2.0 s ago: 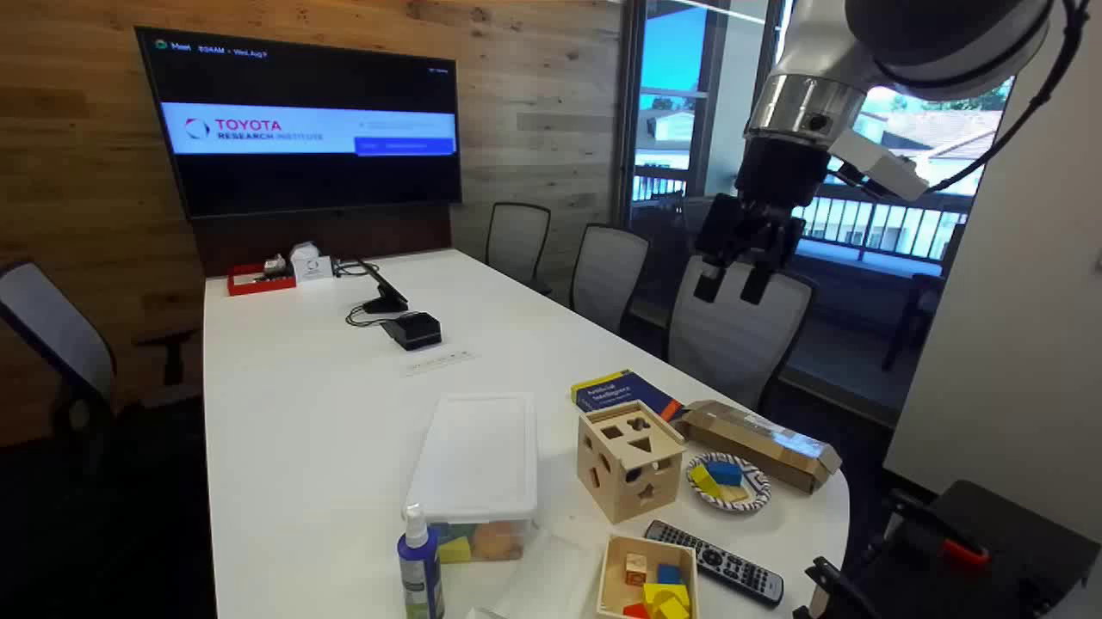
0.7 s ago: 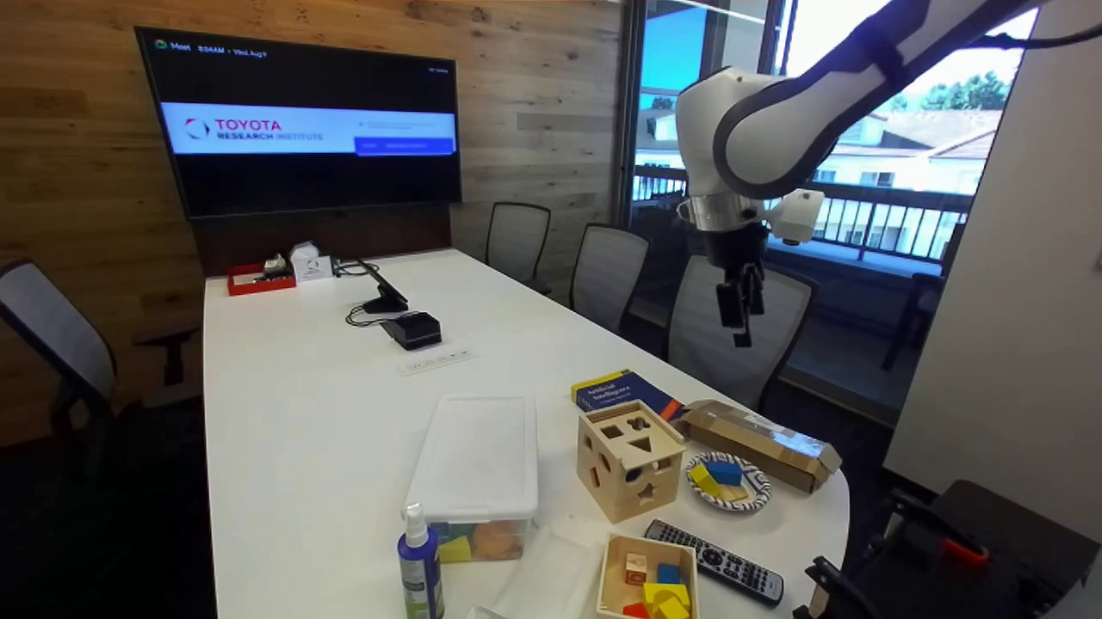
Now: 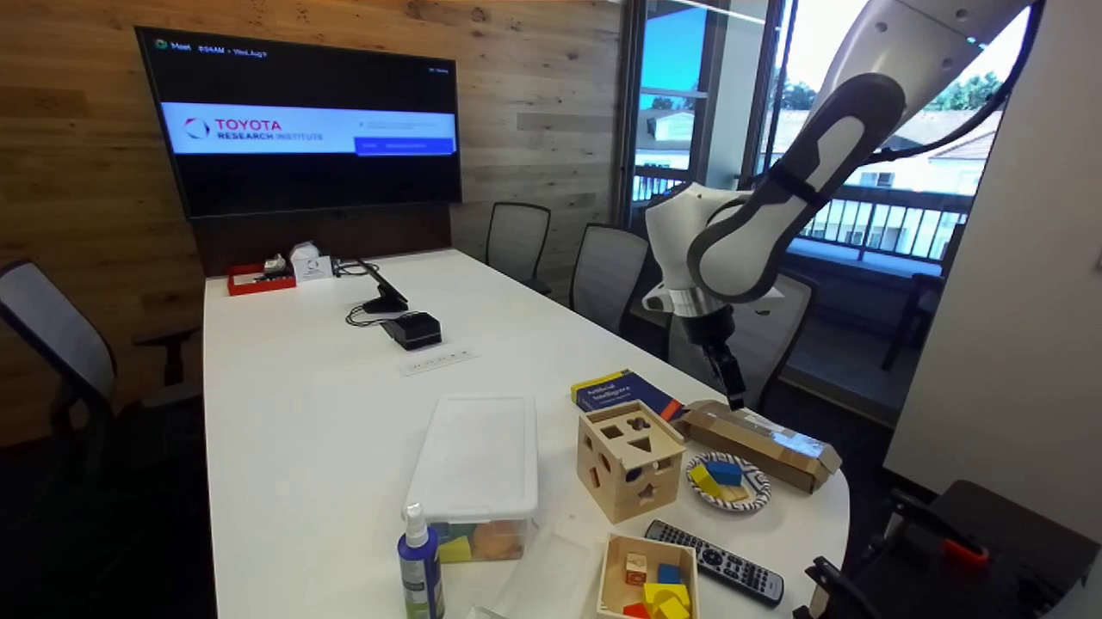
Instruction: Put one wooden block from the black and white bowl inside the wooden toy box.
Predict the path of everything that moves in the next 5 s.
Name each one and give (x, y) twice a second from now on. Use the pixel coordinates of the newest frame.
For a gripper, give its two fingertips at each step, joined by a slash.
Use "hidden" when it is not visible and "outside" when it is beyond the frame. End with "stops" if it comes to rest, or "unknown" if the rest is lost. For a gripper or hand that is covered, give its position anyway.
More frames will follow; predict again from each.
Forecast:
yellow wooden block: (704, 480) (704, 480) (704, 480) (704, 480) (705, 481) (709, 481) (701, 448) (689, 407) (639, 392) (623, 391) (611, 404)
gripper: (717, 378)/(735, 407) (706, 405)/(730, 432) (692, 434)/(715, 461) (684, 455)/(707, 482) (686, 464)/(706, 488) (692, 473)/(700, 483) (692, 444)/(699, 453) (676, 393)/(681, 403) (621, 380)/(627, 390) (607, 380)/(615, 389) (597, 394)/(606, 402)

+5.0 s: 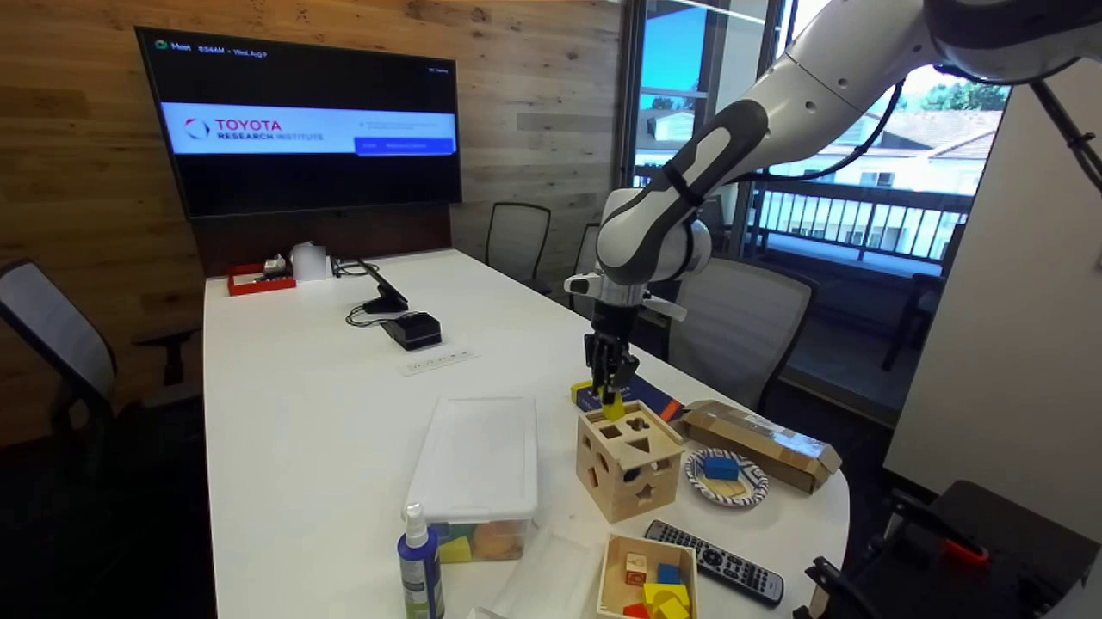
yellow wooden block: (611, 404) (610, 420) (615, 421) (610, 416) (611, 418) (608, 421) (608, 424) (611, 440) stops
gripper: (597, 394)/(606, 402) (597, 409)/(607, 417) (602, 409)/(612, 416) (597, 405)/(607, 412) (601, 406)/(610, 413) (597, 408)/(606, 416) (597, 413)/(606, 420) (595, 407)/(611, 421) (592, 380)/(611, 399) (605, 357)/(607, 375) (631, 349)/(613, 365)

